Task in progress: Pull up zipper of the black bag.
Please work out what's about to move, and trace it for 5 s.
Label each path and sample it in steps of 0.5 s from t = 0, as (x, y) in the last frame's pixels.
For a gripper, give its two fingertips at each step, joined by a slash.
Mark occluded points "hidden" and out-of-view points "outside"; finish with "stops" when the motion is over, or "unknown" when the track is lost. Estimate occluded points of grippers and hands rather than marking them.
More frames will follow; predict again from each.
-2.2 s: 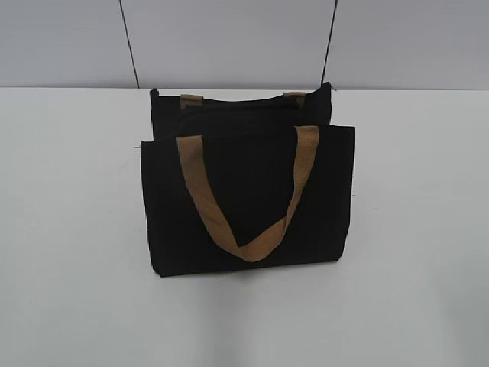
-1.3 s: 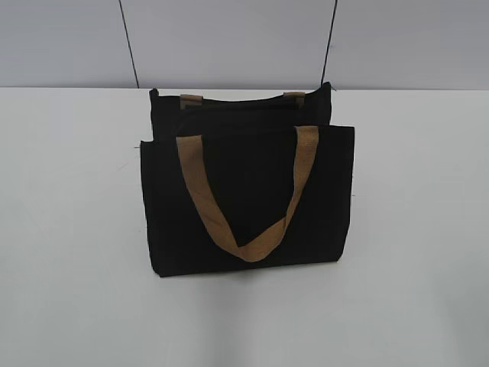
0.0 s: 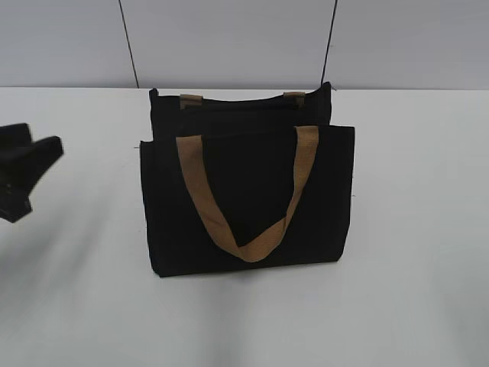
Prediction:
black bag with tan handles: (247, 182) (247, 182) (247, 182) (247, 181) (245, 180) (239, 178) (238, 178) (239, 179) (240, 179) (238, 178) (236, 176)
robot's left gripper: (29, 131)/(56, 144) (128, 170)/(138, 190) (171, 184)/(177, 202) (165, 174)/(166, 175) (123, 94)/(124, 95) (104, 75)/(105, 76) (82, 72)/(83, 74) (121, 89)/(122, 90) (133, 65)/(135, 67) (125, 52)/(126, 53) (127, 53)/(128, 54)
robot's right gripper: outside outside outside outside outside outside (471, 149)/outside (208, 131)/(243, 111) (141, 111)/(168, 96) (146, 125)/(164, 118) (145, 116)/(165, 116)

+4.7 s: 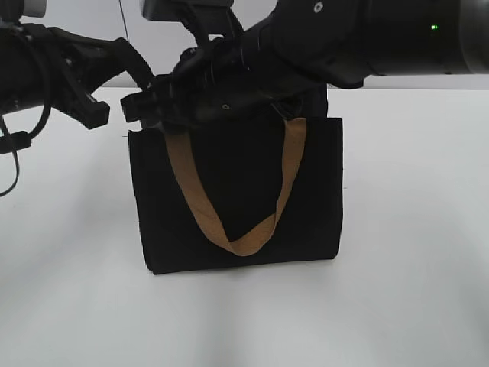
robot's left gripper: (126, 54)/(127, 55) (128, 50)/(130, 51) (132, 47)/(133, 49) (114, 77)/(116, 78) (74, 118)/(75, 118) (81, 121)/(82, 122) (84, 127)/(85, 128) (62, 129)/(104, 142) (34, 202)/(78, 218) outside outside
robot's right gripper: (145, 119)/(164, 115) (144, 113)/(165, 115) (153, 108)/(157, 109) (149, 119)/(150, 119) (180, 119)/(180, 119) (244, 118)/(244, 118) (330, 119)/(330, 119) (341, 123)/(372, 109) (399, 97)/(436, 75) outside outside

